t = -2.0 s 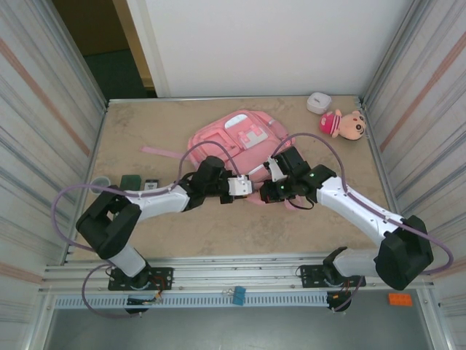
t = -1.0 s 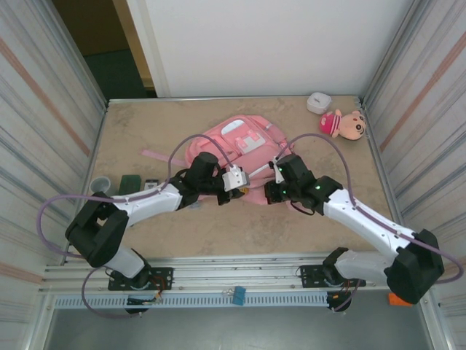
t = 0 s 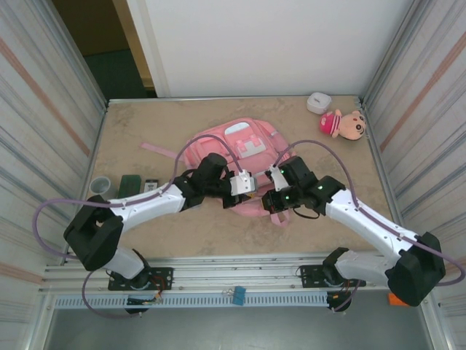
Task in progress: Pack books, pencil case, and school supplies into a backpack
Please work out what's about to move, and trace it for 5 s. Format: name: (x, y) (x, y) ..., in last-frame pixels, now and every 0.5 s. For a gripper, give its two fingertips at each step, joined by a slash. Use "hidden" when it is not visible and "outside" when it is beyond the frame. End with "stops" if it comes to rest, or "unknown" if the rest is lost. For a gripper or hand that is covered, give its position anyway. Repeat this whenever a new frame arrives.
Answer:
pink backpack: (239, 165) (243, 163) (239, 166) (236, 168) (232, 172) (232, 171) (231, 172) (231, 175) (230, 177) (229, 181) (229, 182)
robot's left gripper: (255, 192)/(255, 193) (239, 192)/(240, 205) (252, 201)/(252, 202) (234, 197)/(235, 204) (239, 192)/(241, 211) (240, 201)/(240, 202) (228, 193)/(230, 214) (240, 198)/(241, 201) (232, 204)/(232, 204) (235, 196)/(236, 212) (210, 159)/(227, 180)
robot's right gripper: (264, 202)/(264, 202) (279, 197)/(280, 197) (260, 204)/(260, 204) (270, 198)/(270, 198) (250, 210)/(250, 210) (273, 194)/(273, 194) (266, 199)/(266, 199) (256, 201)/(256, 201) (284, 186)/(284, 186) (284, 177)/(295, 178) (258, 193)/(271, 181)

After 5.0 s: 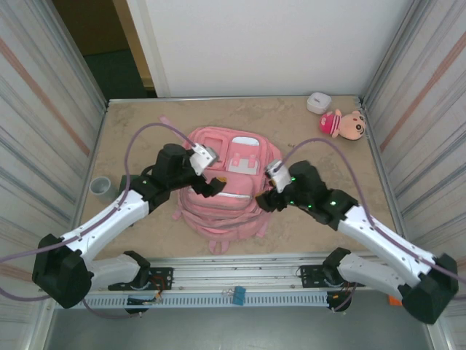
pink backpack: (229, 182) (229, 182) (229, 179) (228, 178) (224, 181) (224, 181) (223, 180) (222, 180) (222, 179) (222, 176) (220, 174)
robot's left gripper: (209, 159)/(226, 179) (197, 170)/(216, 187) (195, 170)/(212, 188) (213, 170)/(220, 191) (216, 181)/(216, 182) (212, 176)/(212, 177) (212, 176)/(212, 177) (212, 175)/(212, 176) (210, 173)/(210, 173) (213, 171)/(213, 171) (215, 169)/(215, 170)
robot's right gripper: (257, 193)/(270, 182) (233, 210)/(239, 192) (232, 197)/(232, 197) (233, 182)/(234, 182) (247, 170)/(254, 158) (264, 172)/(272, 161) (260, 169)/(265, 158) (260, 176)/(264, 167) (262, 167)/(262, 166) (259, 168)/(259, 168) (245, 185)/(246, 184)

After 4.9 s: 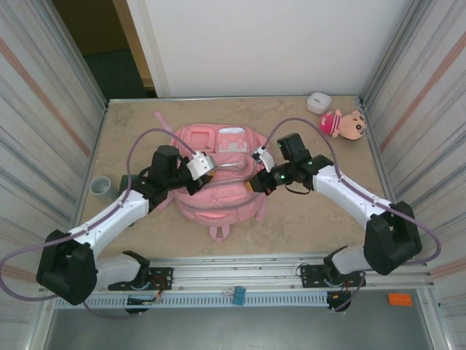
pink backpack: (220, 174) (218, 173) (226, 171) (230, 172) (234, 174) (236, 174) stops
robot's left gripper: (214, 169)/(214, 170) (217, 168)/(217, 169) (226, 167)/(227, 168) (234, 165)/(235, 165) (233, 167)/(234, 168) (234, 172)/(234, 173) (215, 159)/(224, 168) (224, 191)/(235, 193) (229, 195)/(239, 196) (229, 201)/(239, 201) (235, 200)/(243, 200)
robot's right gripper: (247, 184)/(247, 184) (249, 180)/(250, 179) (244, 185)/(244, 185) (238, 185)/(243, 185) (247, 170)/(258, 176) (253, 162)/(257, 169) (251, 167)/(252, 169) (248, 166)/(249, 168) stops

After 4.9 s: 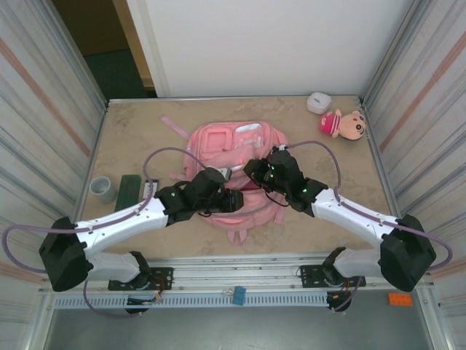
pink backpack: (237, 174) (237, 174) (240, 174) (242, 176) (248, 175) (248, 176) (250, 174) (256, 180) (257, 184) (258, 181) (264, 173)
robot's left gripper: (235, 200)/(244, 200) (237, 198)/(239, 198) (220, 195)/(221, 195) (220, 193)/(221, 193) (218, 188)/(219, 188) (218, 187)/(219, 187) (215, 182)/(215, 182) (215, 175)/(215, 175) (211, 170)/(212, 170) (198, 162)/(209, 162) (184, 170)/(200, 169)
robot's right gripper: (246, 165)/(247, 167) (245, 165)/(247, 167) (256, 160)/(257, 161) (241, 159)/(248, 167) (254, 159)/(256, 160) (239, 161)/(247, 169) (246, 159)/(247, 160) (257, 155)/(258, 156) (259, 156)/(260, 157) (261, 151)/(262, 152) (264, 147)/(265, 148)

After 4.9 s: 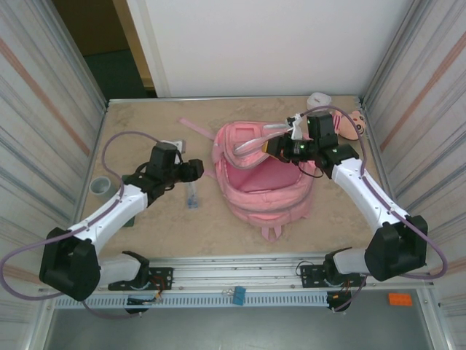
clear plastic stationery case: (191, 195) (191, 195) (191, 195) (191, 195) (201, 183) (210, 172) (214, 177) (219, 182) (230, 182) (275, 167) (291, 169)
robot's left gripper: (186, 166)/(201, 164) (182, 190)/(199, 189) (183, 196)/(198, 196) (183, 196)/(195, 196) (185, 187)/(195, 187) (204, 176)/(211, 184) (214, 186)/(218, 196) (216, 186)/(219, 196) (218, 177)/(224, 195) (241, 174)/(245, 196) (249, 180)/(251, 192)
robot's right gripper: (264, 148)/(265, 148) (259, 152)/(260, 153) (254, 165)/(262, 170) (265, 189)/(276, 197) (274, 193)/(285, 200) (251, 177)/(261, 182) (227, 173)/(236, 177) (221, 179)/(226, 181) (236, 175)/(239, 176) (291, 162)/(293, 164) (302, 168)/(304, 171)

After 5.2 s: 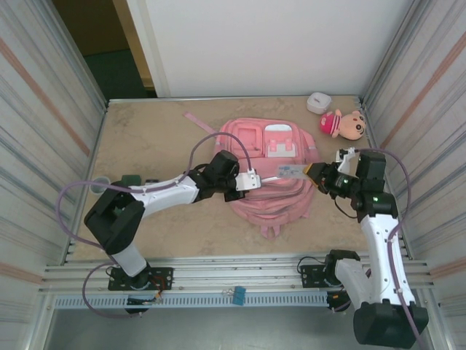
clear plastic stationery case: (293, 171) (298, 183) (272, 187) (262, 174) hidden hidden hidden hidden (243, 162) (243, 162) hidden
robot's left gripper: (250, 185)/(250, 185) (247, 158)/(247, 158) (250, 151)/(250, 152) (252, 149)/(252, 149) (252, 147)/(253, 147) (250, 145)/(250, 145) (248, 143)/(248, 143) stops
robot's right gripper: (305, 169)/(307, 172) (311, 181)/(314, 184) (286, 184)/(288, 187) (273, 173)/(274, 176) (259, 168)/(260, 171) (242, 156)/(243, 159) (239, 161)/(242, 170) (241, 170)/(247, 180) (245, 178)/(251, 185) (244, 179)/(248, 184) (240, 166)/(242, 169)

